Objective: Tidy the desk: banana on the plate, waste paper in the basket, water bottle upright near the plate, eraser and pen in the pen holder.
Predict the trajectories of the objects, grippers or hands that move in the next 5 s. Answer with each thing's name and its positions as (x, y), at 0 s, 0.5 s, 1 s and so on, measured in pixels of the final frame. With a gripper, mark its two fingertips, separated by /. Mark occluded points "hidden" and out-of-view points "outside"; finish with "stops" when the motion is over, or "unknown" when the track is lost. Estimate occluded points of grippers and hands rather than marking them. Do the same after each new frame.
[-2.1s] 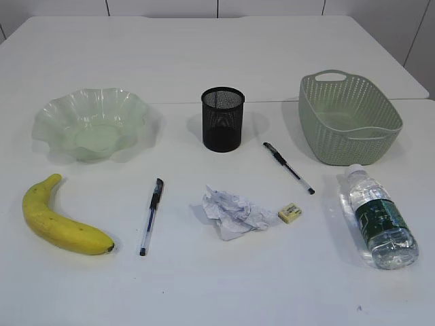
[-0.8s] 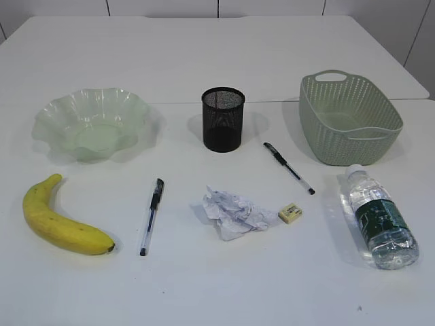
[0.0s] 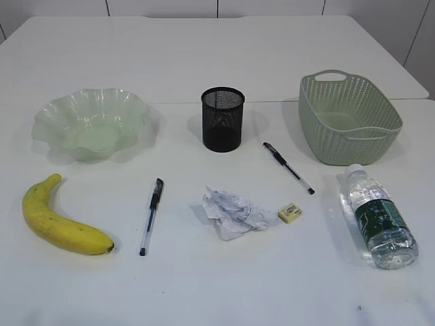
yellow banana: (60, 223) (60, 223) (60, 223) (60, 223) (60, 223) (60, 223) (60, 223) (60, 223) (66, 222) (48, 192) (43, 162)
robot's left gripper: outside outside outside outside (8, 197)/(41, 178) (36, 219)/(64, 199) (44, 229)/(71, 208) (49, 236)/(73, 217) (54, 235)/(69, 223) (37, 226)/(54, 214) (20, 149)/(36, 137)

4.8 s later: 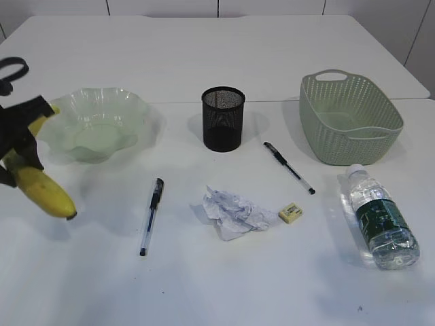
yellow banana: (35, 171) (58, 142) (81, 113) (99, 114) (92, 111) (99, 118) stops
robot's left gripper: (17, 184)/(34, 172) (33, 99)/(49, 88) (55, 90)/(68, 81) (87, 120)/(97, 111) (78, 117)/(90, 106) (80, 114)/(92, 101) (50, 87)/(69, 82) (73, 59)/(92, 58) (31, 49)/(54, 49) outside outside
robot's right gripper: outside outside outside outside outside outside outside outside outside outside (419, 156)/outside

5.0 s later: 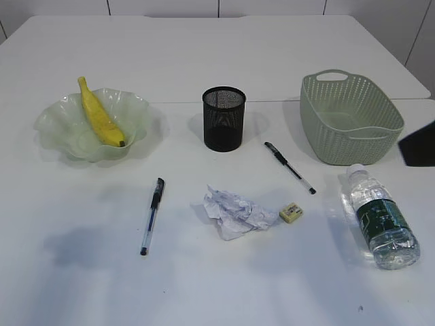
crumpled white paper: (237, 213) (237, 213) (237, 214) (237, 215) (238, 213) (243, 200) (248, 186) (270, 162) (320, 118) (348, 82) (347, 84)
robot's right gripper: (407, 154)/outside (267, 151)/(293, 126) (232, 200)/(252, 174) (228, 218)/(244, 191) (227, 222)/(239, 203) (231, 213)/(232, 211) (227, 194)/(228, 193) (261, 158)/(262, 157) (328, 119)/(329, 118) (346, 70)/(347, 69) (346, 77)/(348, 77)

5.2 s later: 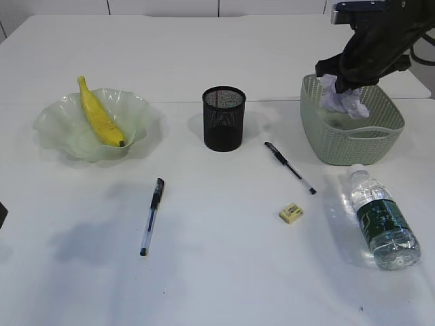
crumpled white paper: (343, 96) (337, 121) stops
clear water bottle with green label: (381, 219) (381, 219) (381, 219) (381, 219) (381, 219) (381, 219) (381, 219) (381, 219) (380, 219) (380, 219) (388, 204)
robot's right gripper: (342, 87)/(346, 87) (336, 91)/(354, 89) (350, 80)/(371, 78) (369, 82)/(392, 81) (392, 122)/(416, 119) (380, 156)/(411, 152) (363, 177)/(393, 173) (354, 194)/(386, 189) (350, 200)/(382, 196) (353, 199)/(377, 196) (357, 182)/(382, 179)

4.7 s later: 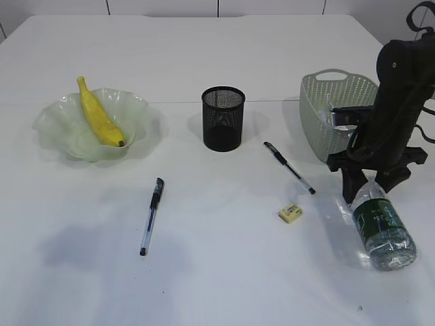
clear water bottle with green label: (379, 219) (394, 192) (414, 172) (418, 189) (368, 165) (325, 108) (287, 101) (271, 91) (261, 85) (262, 82) (263, 80)
robot's left gripper: outside outside outside outside outside outside outside outside outside/(0, 43) (53, 62)/(80, 71) (124, 103)/(139, 120)
robot's right gripper: (353, 199)/(378, 196) (364, 170)/(390, 167) (388, 128)/(418, 125) (406, 177)/outside (339, 135)/(359, 127) (303, 74)/(318, 64) (268, 75)/(278, 55) (241, 61)/(254, 40) (241, 56)/(255, 36) (243, 55)/(258, 35) (244, 53)/(259, 34)

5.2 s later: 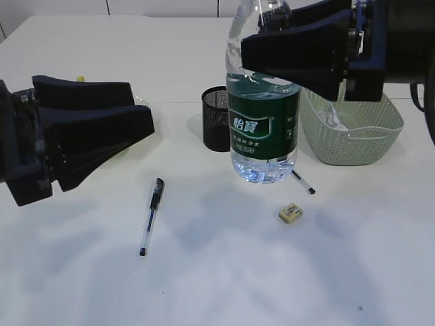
clear water bottle with green label: (263, 81) (258, 85) (256, 87) (256, 87) (256, 87) (257, 88) (257, 86) (253, 82) (226, 76) (186, 70) (147, 64)
robot's left gripper: (129, 98)/(144, 118) (149, 112)/(164, 133) (210, 91)/(227, 117) (245, 93)/(265, 113) (253, 92)/(275, 110) (258, 97)/(279, 114) (259, 96)/(276, 110) (254, 88)/(272, 105) (246, 97)/(264, 115) (197, 78)/(214, 89) (154, 73)/(168, 83)
robot's right gripper: (244, 53)/(258, 34) (238, 54)/(251, 34) (236, 55)/(248, 34) (236, 56)/(247, 34) (237, 58)/(247, 36) (237, 58)/(247, 36) (237, 58)/(248, 36) (236, 51)/(253, 26) (241, 91)/(258, 63) (265, 141)/(279, 109) (335, 190)/(360, 165)

